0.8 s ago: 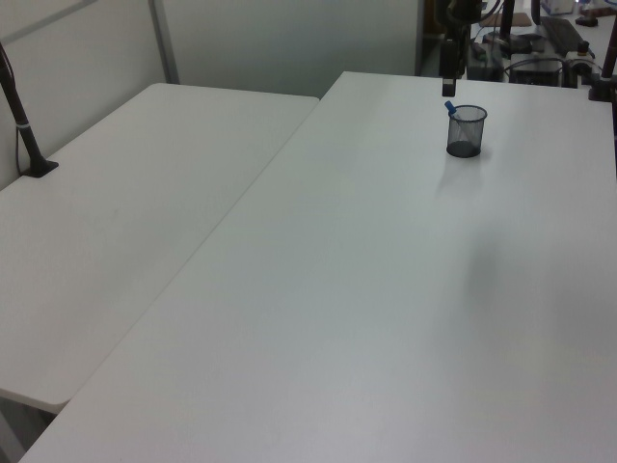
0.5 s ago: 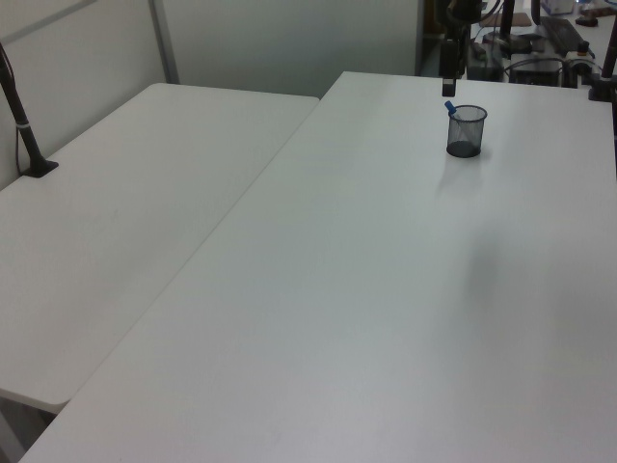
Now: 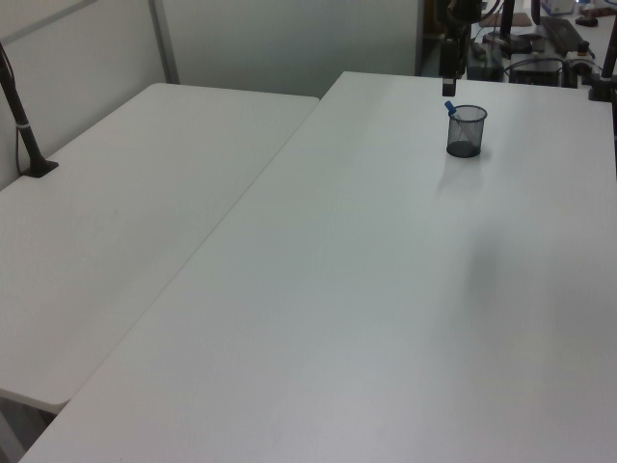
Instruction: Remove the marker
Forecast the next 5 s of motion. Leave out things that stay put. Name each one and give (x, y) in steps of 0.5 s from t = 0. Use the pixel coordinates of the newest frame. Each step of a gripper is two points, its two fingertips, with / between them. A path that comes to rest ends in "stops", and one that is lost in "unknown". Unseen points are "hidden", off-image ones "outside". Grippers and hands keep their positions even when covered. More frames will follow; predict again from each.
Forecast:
white marker with blue cap: (462, 125) (462, 125) (462, 125) (462, 125) (462, 125) (462, 125) (461, 115) (467, 90) (470, 114) (464, 174) (451, 210)
gripper: (459, 74)/(450, 95) (466, 54)/(456, 72) (460, 73)/(451, 91) (449, 98)/(443, 111) (450, 104)/(447, 111) (449, 106)/(448, 111) (447, 93)/(445, 97) (455, 57)/(453, 61) (453, 91)/(452, 94) (441, 153)/(440, 156) (426, 193)/(425, 198)

